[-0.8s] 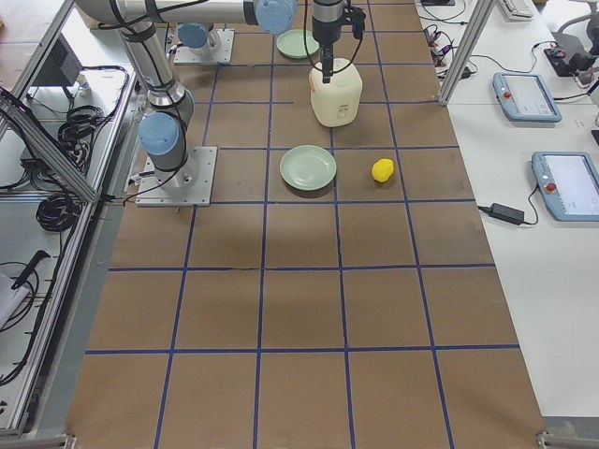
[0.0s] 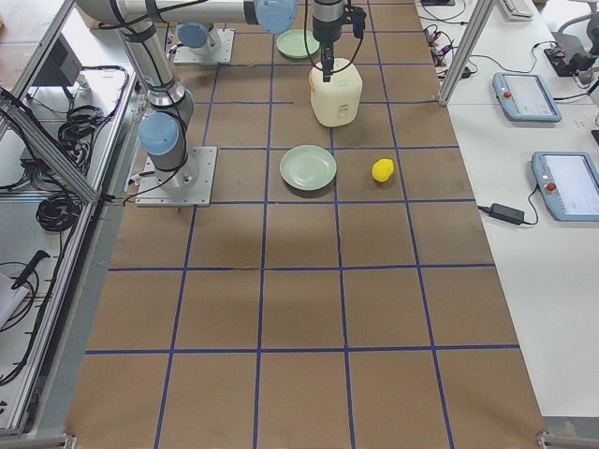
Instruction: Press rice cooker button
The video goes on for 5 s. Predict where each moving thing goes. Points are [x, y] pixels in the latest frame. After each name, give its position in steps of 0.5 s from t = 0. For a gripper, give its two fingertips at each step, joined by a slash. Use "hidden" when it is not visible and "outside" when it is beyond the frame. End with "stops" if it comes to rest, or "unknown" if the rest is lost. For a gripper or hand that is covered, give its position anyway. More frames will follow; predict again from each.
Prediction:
robot gripper: [327, 81]/[327, 80] [328, 75]/[328, 74] [336, 77]/[336, 75] [345, 78]/[345, 77] [350, 80]/[350, 78] [350, 80]/[350, 79] [347, 81]/[347, 79] stops

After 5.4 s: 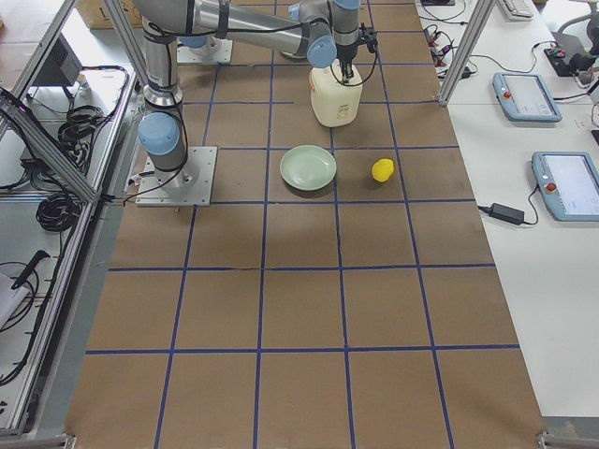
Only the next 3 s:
cream rice cooker: [335, 93] [335, 92] [335, 88] [335, 83] [335, 78] stops
robot gripper: [345, 84]/[345, 82] [348, 84]/[348, 82] [344, 80]/[344, 78] [338, 75]/[338, 73] [333, 70]/[333, 68] [325, 74]/[325, 72] [317, 79]/[317, 77]

